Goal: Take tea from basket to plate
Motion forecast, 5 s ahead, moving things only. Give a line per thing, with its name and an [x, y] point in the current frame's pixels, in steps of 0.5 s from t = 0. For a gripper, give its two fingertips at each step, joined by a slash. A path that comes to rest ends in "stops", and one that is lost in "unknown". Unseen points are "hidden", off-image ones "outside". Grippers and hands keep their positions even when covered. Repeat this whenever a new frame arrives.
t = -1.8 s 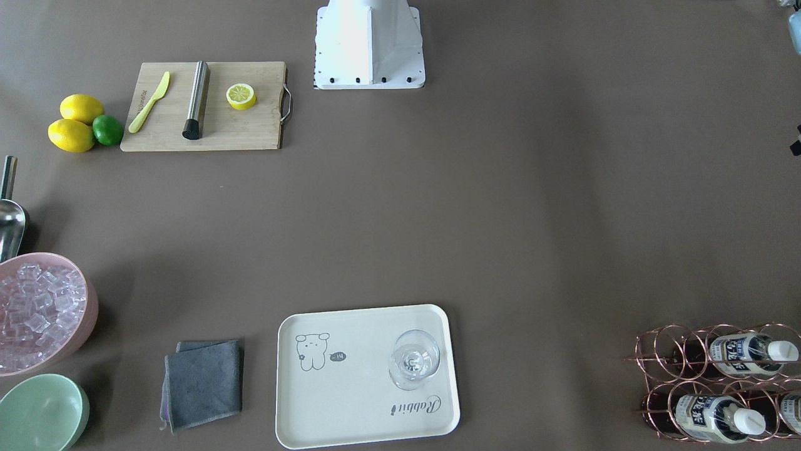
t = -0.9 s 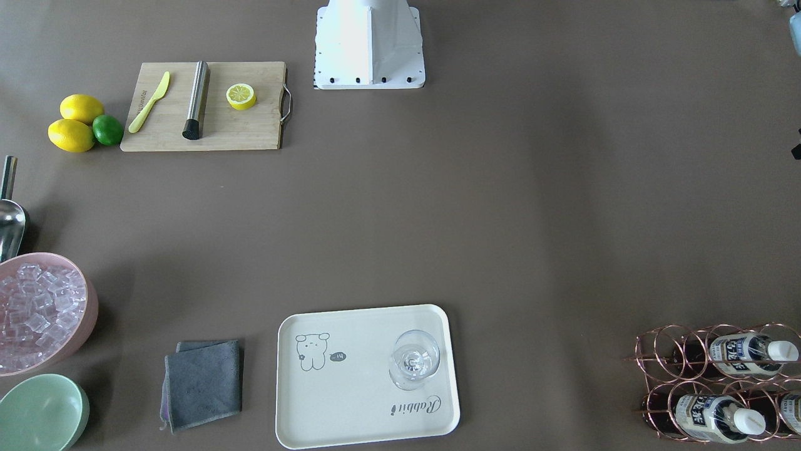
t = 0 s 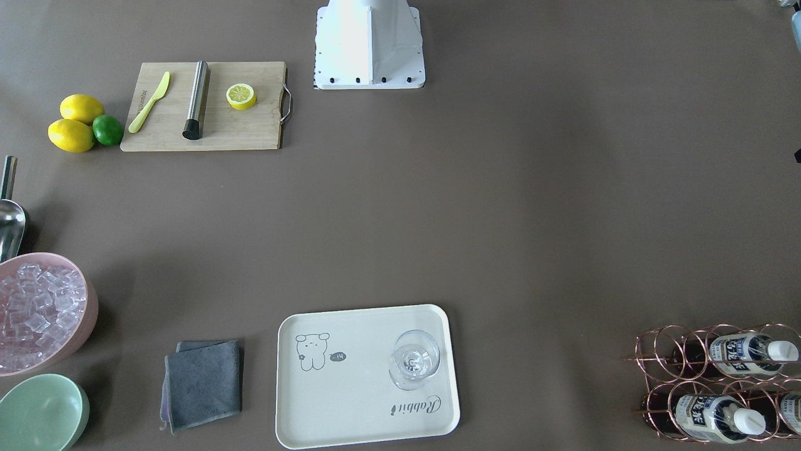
robot's right gripper: outside outside outside outside [5, 181]/outside [24, 184]/outside [40, 182]/outside [57, 183]/[1, 182] [63, 178]/[8, 178] stops

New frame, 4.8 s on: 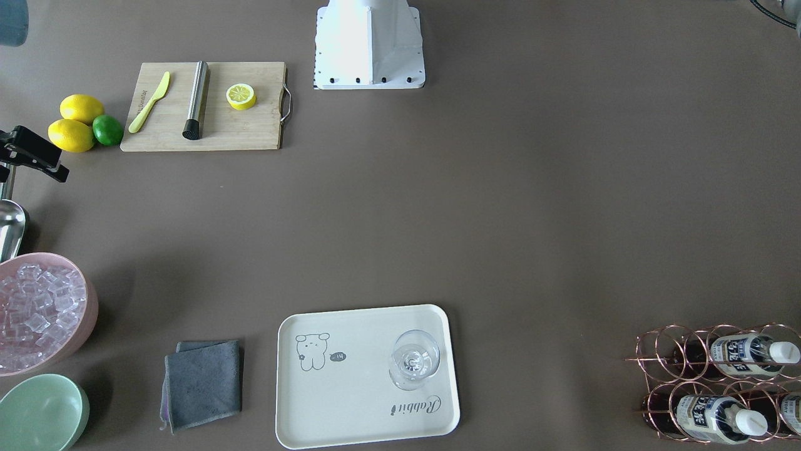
copper wire basket: [730, 383] [738, 375] [734, 356] [709, 321] [684, 286] [590, 242] [466, 194] [424, 186] [400, 185] [366, 167] [367, 171]
tea bottle with white cap: [706, 416] [724, 413] [724, 398] [693, 364] [662, 330] [558, 279] [421, 221] [375, 207] [350, 202] [320, 186] [321, 190]
tea bottle with white cap: [737, 355] [750, 345] [745, 326] [710, 291] [675, 255] [584, 214] [467, 169] [426, 162] [402, 160] [369, 144] [370, 148]
tea bottle with white cap: [787, 411] [790, 399] [785, 376] [768, 336] [751, 296] [655, 258] [523, 223] [478, 215] [453, 212] [416, 196] [417, 198]
robot's left gripper: outside outside outside outside outside/[783, 192] [637, 174]/[626, 161] [504, 145]/[499, 133] [428, 114]/[425, 103] [404, 110]/[402, 99] [392, 106]/[389, 95] [392, 113]/[390, 102]
robot's right gripper: [66, 177]/[12, 178] [73, 174]/[19, 176] [76, 172]/[22, 175] [79, 171]/[24, 174] [78, 171]/[23, 174] [76, 170]/[22, 173] [76, 170]/[22, 173] [76, 170]/[21, 172] [76, 169]/[22, 172] [78, 168]/[23, 171] [94, 167]/[40, 170]

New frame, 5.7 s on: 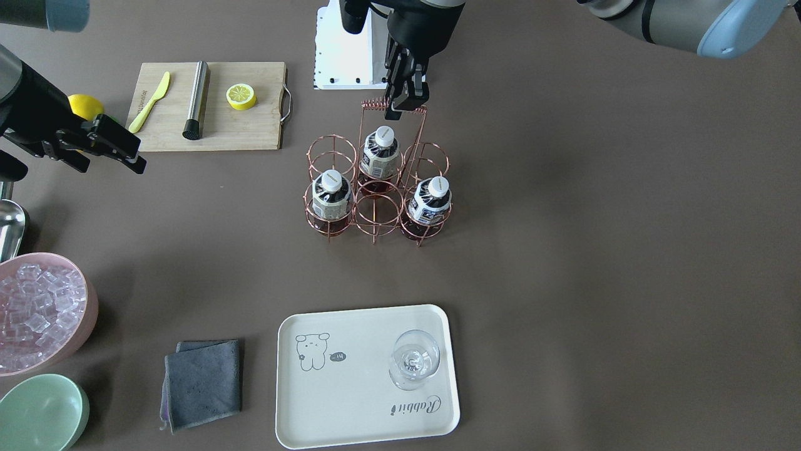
copper wire basket: [378, 182] [378, 182] [378, 183] [378, 183] [378, 183] [378, 183] [378, 183] [378, 183] [376, 184] [392, 182] [418, 179]
tea bottle with white cap: [330, 202] [329, 201] [329, 201] [328, 200] [330, 200] [329, 200] [321, 193] [303, 174] [298, 193] [298, 258] [298, 338]
tea bottle with white cap: [379, 159] [379, 158] [379, 157] [379, 157] [378, 157] [378, 157] [378, 157] [379, 158] [378, 160] [393, 160] [420, 157]
tea bottle with white cap: [428, 207] [427, 207] [426, 207] [425, 207] [425, 207] [425, 207] [425, 207] [425, 207] [426, 208] [445, 208] [476, 207]
robot's left gripper: [393, 124]/[391, 113] [392, 124]/[390, 113] [392, 124]/[390, 113] [392, 126]/[390, 115] [391, 126]/[389, 114] [391, 125]/[389, 114] [391, 126]/[389, 115] [392, 126]/[390, 115] [398, 126]/[395, 115] [417, 122]/[414, 111] [468, 104]/[462, 92]
robot's right gripper: [217, 162]/[167, 157] [316, 151]/[267, 140] [350, 167]/[307, 154] [358, 183]/[321, 171] [358, 182]/[326, 171] [349, 179]/[330, 173] [333, 163]/[314, 155] [304, 126]/[284, 118] [299, 165]/[278, 155] [296, 278]/[274, 268] [292, 320]/[271, 312]

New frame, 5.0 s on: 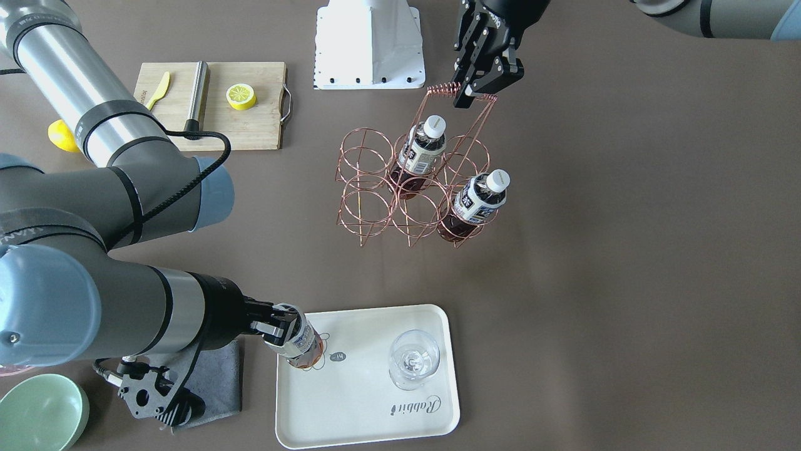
copper wire basket: [416, 178] [500, 203] [585, 229] [659, 256] [711, 287] [736, 334] [750, 369] [746, 377] [741, 381] [735, 378] [731, 377]
tea bottle with white cap: [298, 338] [303, 343] [309, 348] stops
tea bottle with white cap: [418, 157] [499, 177] [580, 198] [655, 221] [720, 249] [752, 300] [771, 337] [767, 347] [762, 351] [756, 349] [749, 345]
tea bottle with white cap: [473, 207] [564, 220] [654, 233] [732, 253] [779, 290] [788, 351] [793, 395] [790, 405] [787, 410] stops
robot's left gripper: [466, 104]/[461, 93] [533, 95]/[525, 83] [674, 132]/[658, 122] outside outside outside outside outside outside outside outside
robot's right gripper: [291, 320]/[271, 311] [303, 330]/[282, 323] [314, 331]/[293, 326] [320, 330]/[292, 323] [313, 287]/[256, 276] [186, 225]/[137, 221] [29, 173]/outside outside outside outside outside

